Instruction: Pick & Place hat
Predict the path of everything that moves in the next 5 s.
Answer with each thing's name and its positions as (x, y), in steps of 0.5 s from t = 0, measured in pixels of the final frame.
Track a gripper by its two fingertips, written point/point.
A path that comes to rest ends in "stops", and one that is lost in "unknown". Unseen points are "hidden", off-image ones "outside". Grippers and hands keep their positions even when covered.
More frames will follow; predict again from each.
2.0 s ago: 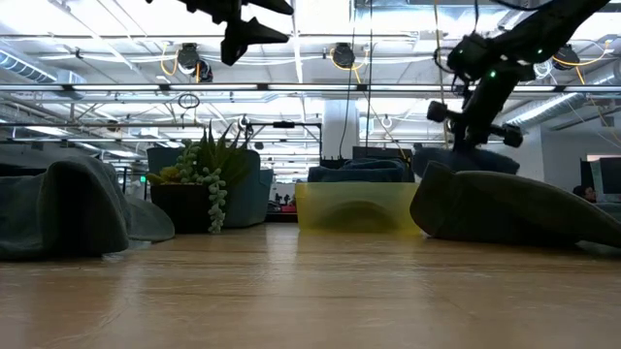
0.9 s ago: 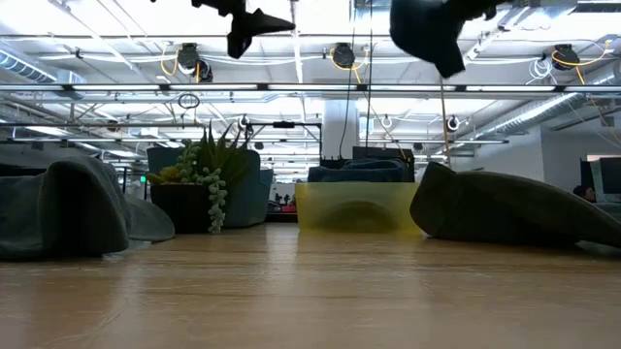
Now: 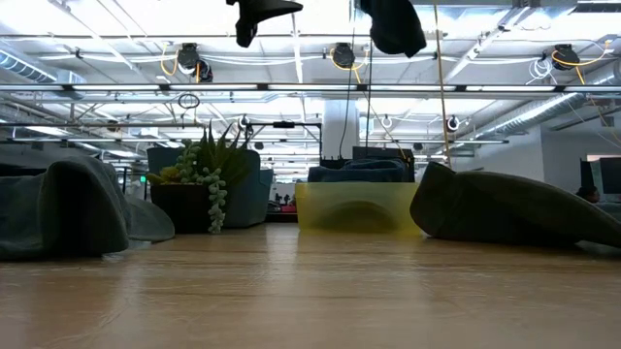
dark blue cap: (393, 17) (382, 25) (376, 54) (366, 70) (357, 107) (354, 151) (355, 174) stops
robot's left gripper: (302, 6)/outside (302, 3)/outside (303, 0)/outside outside outside outside outside outside outside outside outside
robot's right gripper: (395, 3)/(395, 3) (394, 12)/(394, 12) (392, 33)/(392, 33) (381, 48)/(381, 48) (369, 73)/(369, 73) (356, 128)/(356, 128) (375, 169)/(375, 169) (375, 169)/(369, 169) (384, 139)/(374, 140) (358, 50)/(359, 58) outside

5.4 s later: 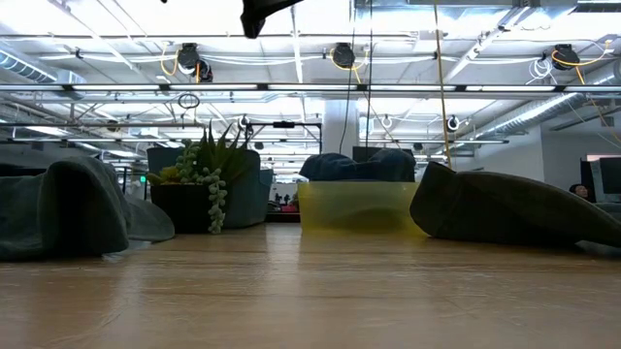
olive green cap: (519, 209) (519, 209) (519, 209) (519, 209) (519, 209) (519, 209) (519, 209) (519, 209) (519, 210) (518, 212) (507, 200)
robot's right gripper: outside outside outside outside (547, 6)/(580, 34) (545, 74)/(589, 94) (582, 123)/outside (592, 153)/outside (575, 174)/outside (591, 175)/outside (600, 166)/(602, 167)

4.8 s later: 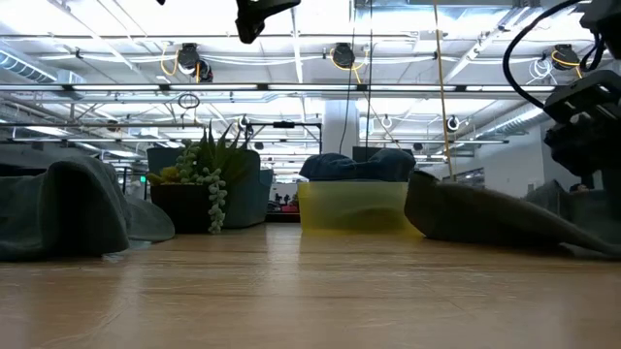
olive green cap: (518, 214) (483, 158) (430, 38) (437, 2) hidden hidden hidden hidden hidden hidden hidden
robot's left gripper: (298, 0)/outside outside outside outside outside outside outside outside outside outside outside
robot's right gripper: (610, 181)/outside (549, 109)/(549, 110) (467, 12)/(467, 12) outside outside outside outside outside outside outside outside

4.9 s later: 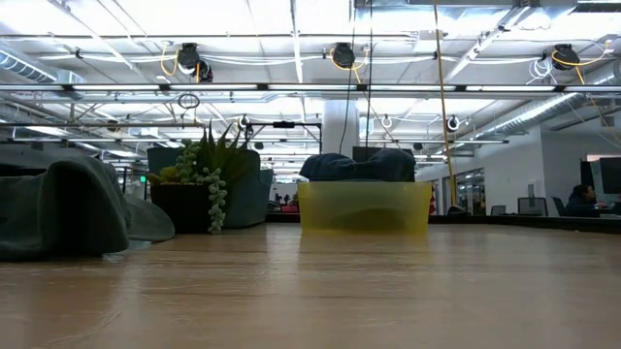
olive green cap: hidden hidden hidden hidden (233, 27) (224, 60) (212, 99) (204, 115) (205, 126) (213, 147) (223, 176)
robot's left gripper: outside outside outside outside outside (223, 14)/(224, 11) (221, 55)/(222, 53) (212, 79)/(214, 77) (209, 80)/(209, 79) (216, 117)/(216, 117) (216, 137)/(220, 141)

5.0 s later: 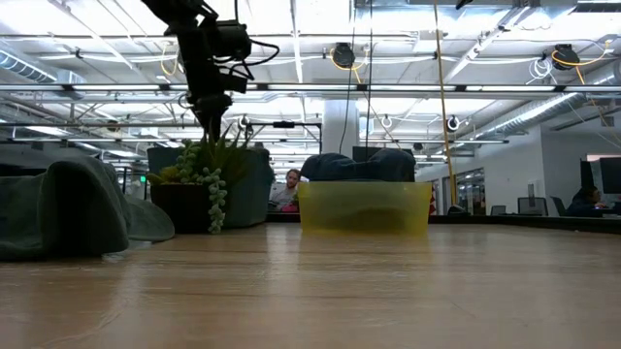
robot's left gripper: (216, 137)/(220, 141) (237, 98)/(251, 91) (246, 19)/outside outside outside outside outside outside outside outside outside

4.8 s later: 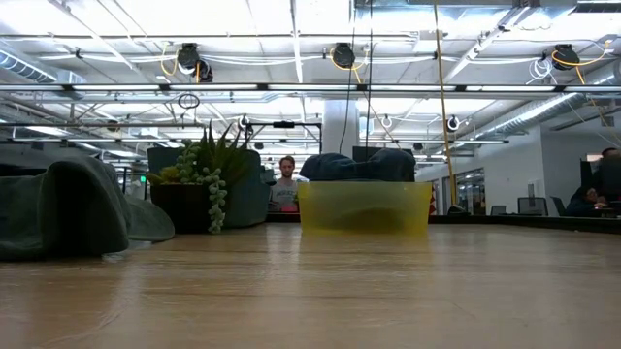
robot's right gripper: outside outside outside/(611, 43) outside outside outside outside outside outside outside outside

